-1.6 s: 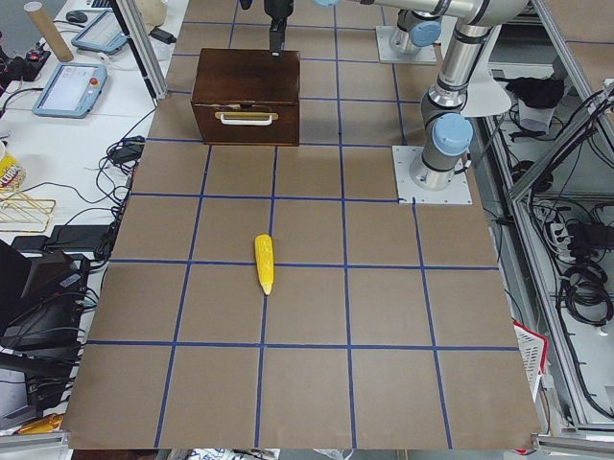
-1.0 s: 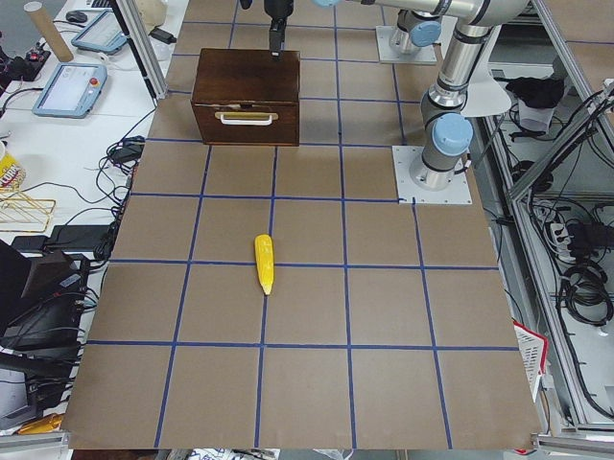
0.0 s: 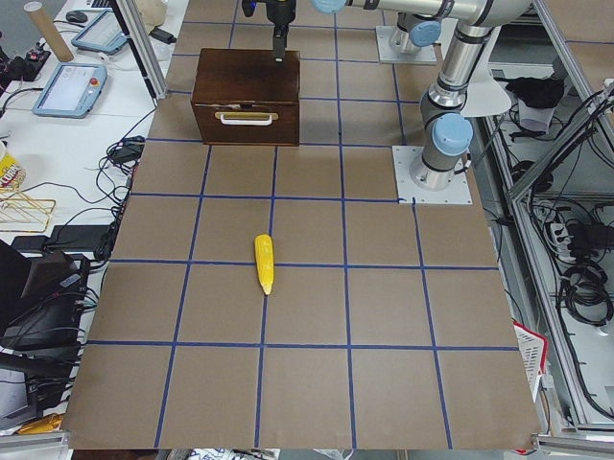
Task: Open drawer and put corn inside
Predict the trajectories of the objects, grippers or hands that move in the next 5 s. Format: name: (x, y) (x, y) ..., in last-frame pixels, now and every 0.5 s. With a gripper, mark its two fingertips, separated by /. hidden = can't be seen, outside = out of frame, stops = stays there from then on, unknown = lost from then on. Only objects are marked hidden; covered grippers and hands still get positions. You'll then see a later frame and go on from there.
robot's left gripper: (280, 68)/(283, 49) (266, 74)/(268, 54) (251, 109)/(253, 85) (246, 138)/(247, 114) (245, 150)/(247, 126) (245, 148)/(247, 123) (246, 145)/(247, 120) (247, 147)/(248, 122) (245, 144)/(247, 119) (246, 145)/(247, 120) (245, 151)/(247, 126)

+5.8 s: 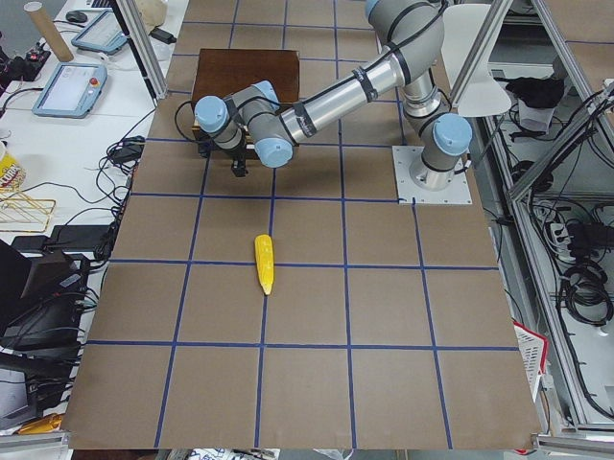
robot's left gripper: (245, 170)/(246, 145) (247, 181)/(247, 156) (246, 180)/(247, 155) (246, 179)/(247, 154) (245, 181)/(247, 157) (247, 187)/(248, 162) (255, 219)/(263, 192) (260, 239)/(278, 215) (261, 253)/(288, 240) (253, 261)/(282, 254) (251, 259)/(280, 255)

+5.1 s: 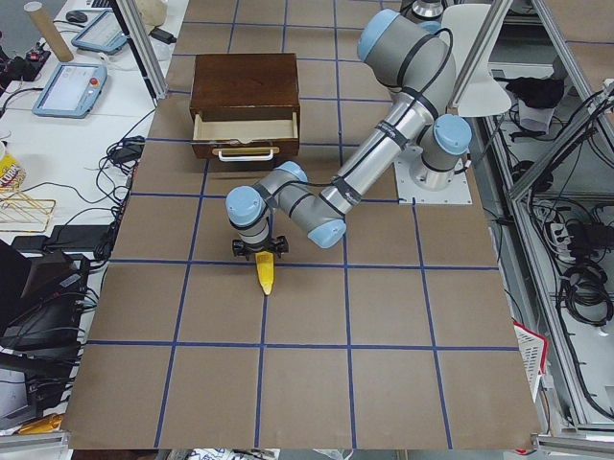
yellow corn cob: (264, 263) (264, 263) (264, 263) (262, 263) (260, 263) (256, 251) (251, 215) (246, 180) (246, 141) (247, 125) (249, 121)
robot's left gripper: (250, 258)/(279, 256) (249, 258)/(278, 257) (251, 258)/(278, 257) (253, 257)/(269, 257) (256, 256)/(263, 256) (249, 248)/(257, 248) (243, 221)/(250, 221) (241, 174)/(247, 173) (241, 134)/(247, 132) (240, 125)/(245, 122) (243, 123)/(245, 119)

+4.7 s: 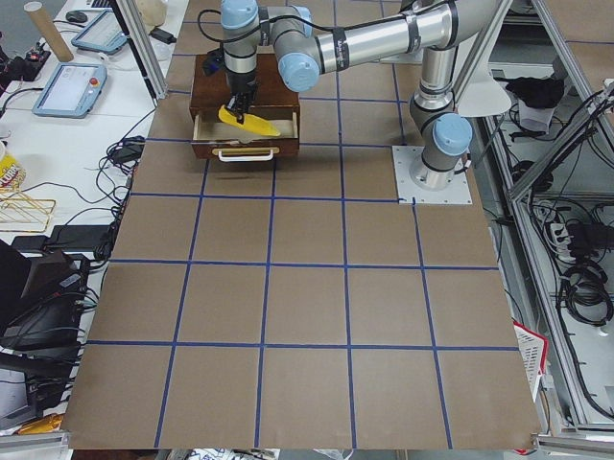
yellow corn cob: (248, 122) (249, 120) (250, 119) (250, 126) (249, 133) stops
robot's left gripper: (241, 124)/(245, 120) (244, 124)/(246, 119) (245, 122)/(246, 118) (244, 127)/(247, 112) (245, 128)/(249, 108) (243, 155)/(247, 132) (248, 187)/(253, 163) (246, 193)/(252, 168) (243, 164)/(249, 141) (256, 98)/(261, 81) (273, 77)/(278, 59)

